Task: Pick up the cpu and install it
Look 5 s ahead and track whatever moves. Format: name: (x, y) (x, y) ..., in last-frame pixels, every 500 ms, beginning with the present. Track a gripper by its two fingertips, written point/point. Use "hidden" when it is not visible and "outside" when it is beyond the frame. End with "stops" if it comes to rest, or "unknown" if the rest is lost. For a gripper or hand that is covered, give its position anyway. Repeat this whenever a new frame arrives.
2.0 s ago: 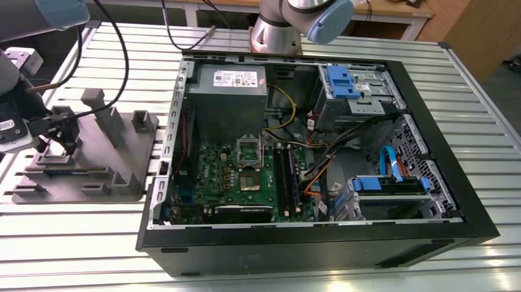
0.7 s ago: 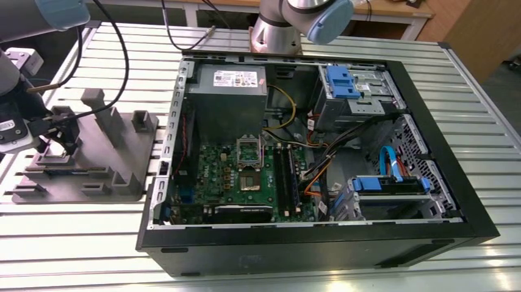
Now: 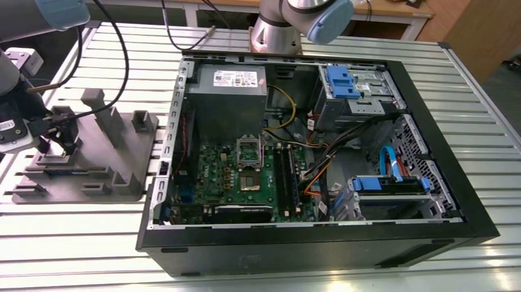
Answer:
silver square CPU: (57, 149) (56, 149) (56, 148) (55, 147) (54, 146) (53, 145) (50, 142) (46, 136) (40, 129) (34, 124) (34, 123)
gripper: (77, 157)/(51, 157) (74, 157)/(55, 157) (74, 157)/(55, 157) (73, 156)/(53, 156) (71, 154)/(51, 154) (71, 154)/(51, 154) (69, 151)/(49, 151) (65, 146)/(44, 145) (60, 139)/(38, 139) (54, 133)/(32, 132) (54, 132)/(32, 132)

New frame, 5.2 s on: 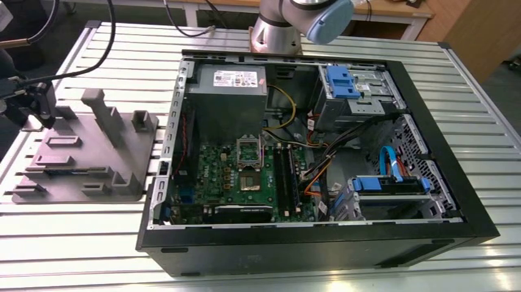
silver square CPU: (33, 123) (33, 123) (31, 120) (25, 114) (17, 106) (11, 98) (3, 87) (1, 84) (4, 84) (13, 85) (26, 85)
gripper: (54, 132)/(32, 132) (54, 132)/(32, 132) (53, 131)/(30, 130) (48, 125)/(25, 124) (41, 116)/(17, 116) (33, 107)/(8, 106) (25, 97)/outside (24, 96)/outside (25, 95)/outside (34, 95)/(8, 95) (48, 96)/(23, 95)

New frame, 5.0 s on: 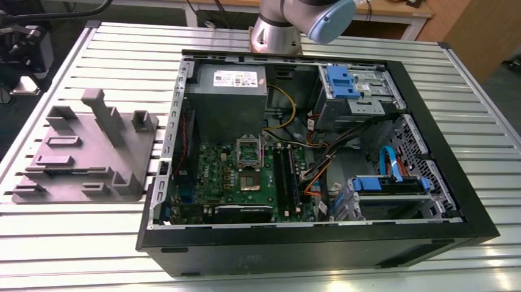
silver square CPU: (26, 85) (41, 85) (56, 86) (72, 86) (89, 87) (104, 87) (116, 88) (116, 84) (115, 82) (115, 79) (128, 80)
gripper: (48, 96)/(23, 95) (64, 96)/(38, 95) (79, 96)/(53, 95) (93, 96)/(68, 95) (108, 96)/(82, 95) (122, 96)/(97, 96) (134, 97)/(109, 96) (135, 95)/(110, 94) (132, 88)/(106, 88) (133, 88)/(107, 87) (144, 88)/(118, 88)

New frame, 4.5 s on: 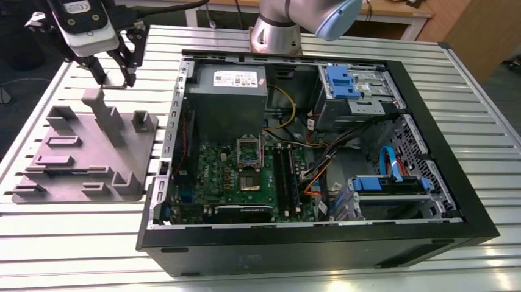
silver square CPU: (115, 79) (128, 80) (142, 80) (157, 81) (172, 81) (188, 82) (198, 85) (203, 88) (209, 92) (215, 95) (215, 103)
gripper: (133, 88)/(107, 87) (144, 88)/(118, 88) (159, 89)/(133, 88) (174, 89)/(149, 88) (189, 89)/(164, 88) (203, 89)/(179, 88) (218, 90)/(194, 89) (229, 90)/(205, 89) (231, 93)/(206, 92) (231, 101)/(205, 100) (231, 110)/(205, 109)

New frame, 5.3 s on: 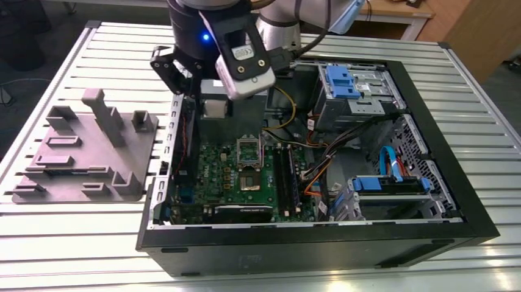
silver square CPU: (215, 109) (221, 113) (228, 117) (238, 119) (243, 121) (247, 124) (247, 126) (247, 128) (247, 131) (247, 135) (248, 139)
gripper: (231, 115)/(205, 115) (236, 120)/(209, 120) (244, 123)/(218, 123) (254, 125)/(228, 124) (262, 126)/(236, 126) (262, 130)/(237, 129) (262, 133)/(237, 133) (262, 133)/(237, 133) (262, 137)/(237, 136) (262, 141)/(238, 140) (262, 145)/(238, 144)

